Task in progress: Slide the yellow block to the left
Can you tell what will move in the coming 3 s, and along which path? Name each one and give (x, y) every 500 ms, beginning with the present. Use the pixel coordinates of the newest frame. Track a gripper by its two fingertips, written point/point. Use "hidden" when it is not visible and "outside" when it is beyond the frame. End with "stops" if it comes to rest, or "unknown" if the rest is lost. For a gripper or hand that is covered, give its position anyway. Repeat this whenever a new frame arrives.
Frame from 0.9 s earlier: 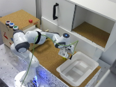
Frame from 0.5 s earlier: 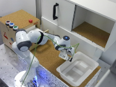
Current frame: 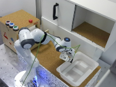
gripper: (67, 57)/(67, 57) (66, 56)/(66, 56) (63, 56)/(63, 56) (60, 54)/(60, 54) (58, 53)/(58, 53) (57, 51)/(57, 51) (57, 49)/(54, 47)

